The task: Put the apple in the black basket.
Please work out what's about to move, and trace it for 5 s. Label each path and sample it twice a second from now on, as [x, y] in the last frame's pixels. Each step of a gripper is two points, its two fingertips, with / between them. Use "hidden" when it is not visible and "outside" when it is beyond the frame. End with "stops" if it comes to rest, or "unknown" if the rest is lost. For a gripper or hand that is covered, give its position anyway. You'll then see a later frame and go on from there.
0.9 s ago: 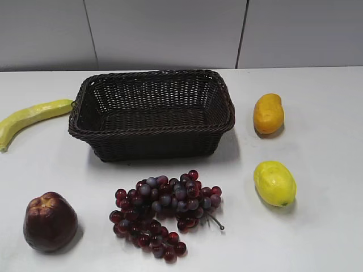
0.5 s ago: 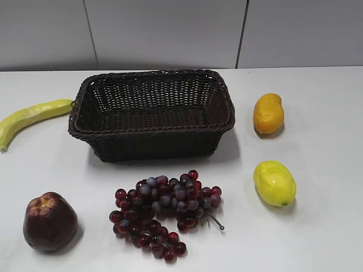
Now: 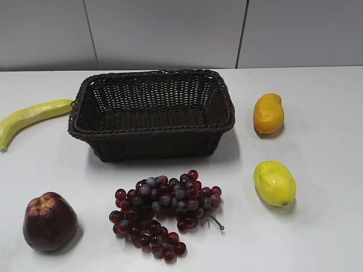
dark red apple: [50, 222] [50, 222] [50, 222] [50, 222] [47, 223] [43, 224] [77, 180] [111, 135] [145, 91] [151, 103] [154, 110]
robot's left gripper: outside outside outside [21, 185]/[53, 203] [32, 208]/[63, 226] [28, 214]/[55, 231] [24, 114]/[51, 133] [84, 48]/[111, 62] [133, 84]/[155, 97] [138, 104]/[159, 117] [126, 86]/[153, 99]

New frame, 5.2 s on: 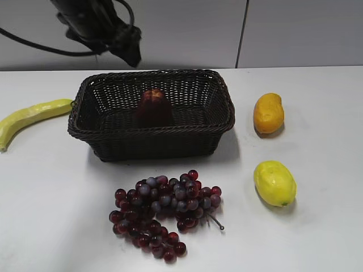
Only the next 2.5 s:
robot's left gripper: [106, 53]/[136, 65] outside/[19, 68] outside outside outside outside

